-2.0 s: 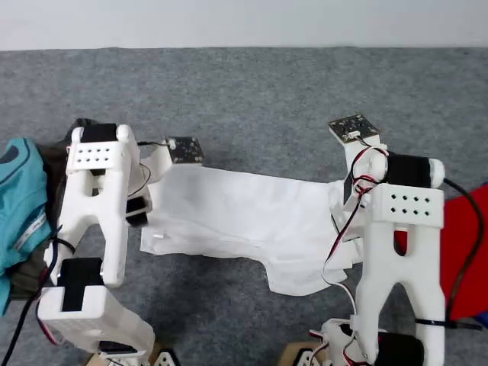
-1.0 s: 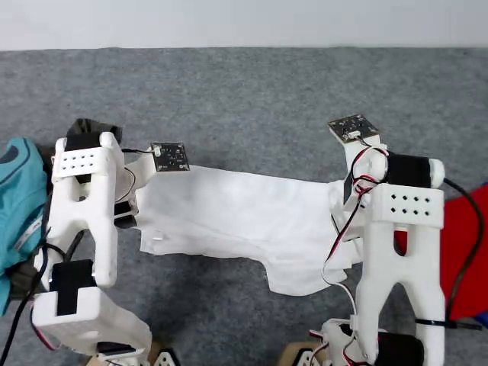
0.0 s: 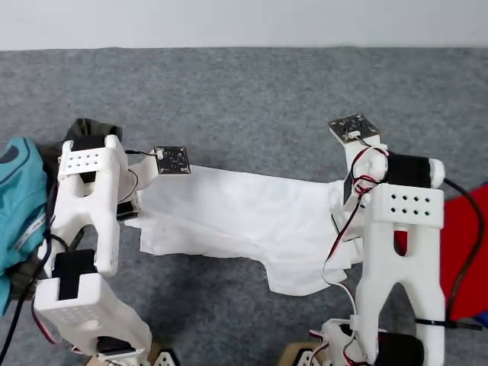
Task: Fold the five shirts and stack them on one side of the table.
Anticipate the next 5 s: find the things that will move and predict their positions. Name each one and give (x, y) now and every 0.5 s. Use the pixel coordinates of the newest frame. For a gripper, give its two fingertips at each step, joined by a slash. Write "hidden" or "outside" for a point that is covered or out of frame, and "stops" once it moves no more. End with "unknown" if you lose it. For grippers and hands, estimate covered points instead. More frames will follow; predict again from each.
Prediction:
white printed T-shirt: (259, 225) (259, 225) (259, 225) (259, 225) (259, 225) (259, 225) (259, 225) (259, 223) (256, 215) (249, 189) (235, 172)
left gripper: (136, 217)/(134, 213) (135, 215)/(133, 211) (135, 215)/(134, 211) (136, 214)/(134, 210) (136, 214)/(134, 210) (136, 214)/(135, 210) (137, 214)/(135, 210) (136, 207)/(134, 203) (129, 172)/(127, 168) (111, 117)/(108, 113) (44, 82)/(40, 80)
right gripper: (335, 229)/(342, 226) (327, 233)/(335, 230) (324, 251)/(328, 240) (320, 269)/(320, 250) (323, 266)/(322, 247) (319, 268)/(320, 253) (316, 269)/(317, 259) (317, 258)/(320, 252) (337, 196)/(340, 190) (371, 130)/(375, 125) (432, 113)/(439, 110)

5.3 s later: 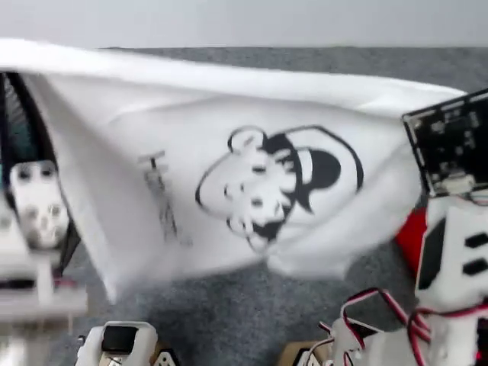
white printed T-shirt: (227, 162) (236, 211) (243, 211) (251, 188) (259, 162) (259, 173) (260, 181) (261, 187) (262, 194) stops
left gripper: (4, 61)/(0, 61) (1, 159)/(0, 159) (75, 126)/(71, 124) (117, 92)/(112, 90) (146, 64)/(142, 63) (147, 103)/(144, 100) (146, 130)/(142, 124) (142, 149)/(138, 140) (139, 169)/(133, 155) (142, 174)/(136, 159) (151, 170)/(143, 154)
right gripper: (469, 103)/(478, 101) (453, 195)/(466, 194) (398, 167)/(405, 164) (374, 126)/(379, 123) (360, 90)/(364, 86) (350, 113)/(354, 108) (347, 135)/(351, 127) (349, 157)/(353, 144) (351, 178)/(355, 161) (345, 181)/(349, 163) (333, 171)/(338, 156)

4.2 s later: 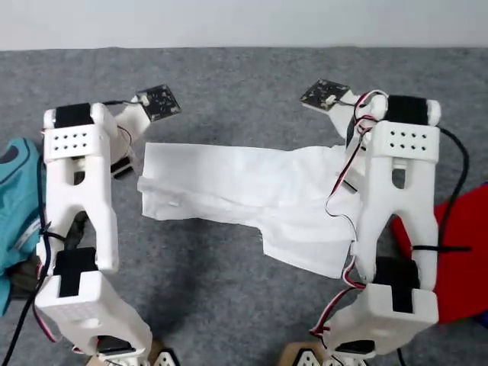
left gripper: (137, 177)/(131, 162) (146, 173)/(139, 157) (154, 169)/(146, 153) (152, 154)/(144, 140) (155, 186)/(149, 177) (151, 197)/(147, 189) (154, 209)/(146, 196) (151, 207)/(144, 195) (146, 201)/(141, 192) (142, 195)/(138, 189) (142, 195)/(138, 189)
right gripper: (352, 187)/(355, 168) (340, 177)/(344, 160) (329, 167)/(333, 153) (325, 151)/(330, 143) (330, 154)/(335, 144) (335, 161)/(342, 148) (334, 170)/(341, 156) (332, 189)/(338, 175) (330, 211)/(334, 196) (327, 232)/(330, 217) (330, 225)/(333, 217)

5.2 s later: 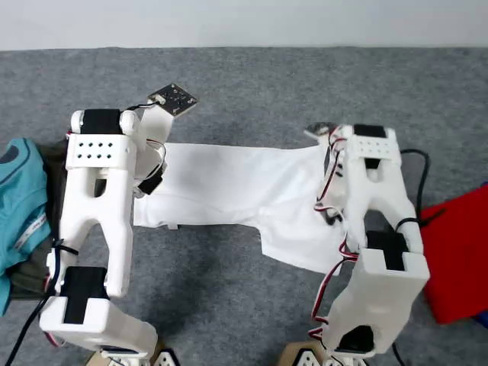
left gripper: (142, 195)/(138, 189) (143, 203)/(138, 194) (165, 210)/(161, 199) (221, 218)/(218, 204) (276, 226)/(275, 208) (303, 230)/(303, 212) (312, 233)/(312, 215) (316, 236)/(316, 218) (302, 238)/(302, 220) (305, 226)/(305, 218) (296, 209)/(295, 204)
right gripper: (332, 223)/(334, 217) (320, 209)/(323, 201) (313, 201)/(317, 191) outside outside outside outside outside outside outside outside

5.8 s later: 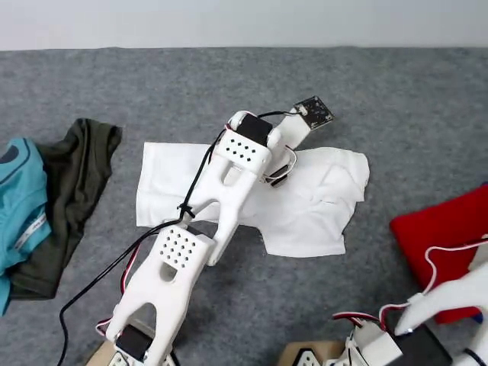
left gripper: (275, 182)/(272, 178) (270, 170)/(264, 162) (271, 167)/(263, 155) (296, 198)/(292, 186) (311, 221)/(310, 212) (302, 236)/(304, 222) (294, 252)/(297, 233) (293, 260)/(296, 243) (303, 257)/(303, 251) (293, 233)/(293, 227) (280, 217)/(278, 213)
right gripper: (473, 267)/(480, 259) (452, 261)/(458, 252) (435, 257)/(440, 247) stops

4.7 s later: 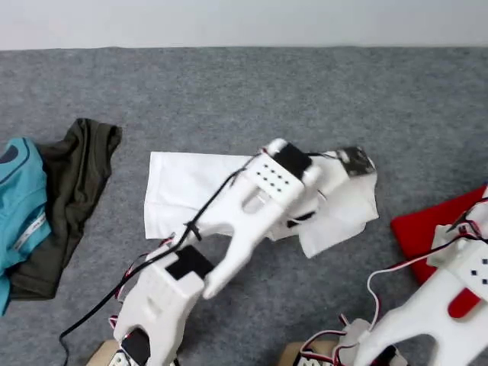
left gripper: (290, 223)/(289, 218) (273, 213)/(271, 209) (282, 194)/(278, 186) (297, 216)/(295, 203) (313, 238)/(312, 219) (307, 261)/(310, 240) (305, 247)/(305, 239) (309, 225)/(307, 219) (314, 201)/(312, 195) (316, 187)/(309, 176) (317, 175)/(307, 160)
right gripper: (435, 257)/(440, 247) (435, 257)/(440, 247) (426, 263)/(432, 253) stops

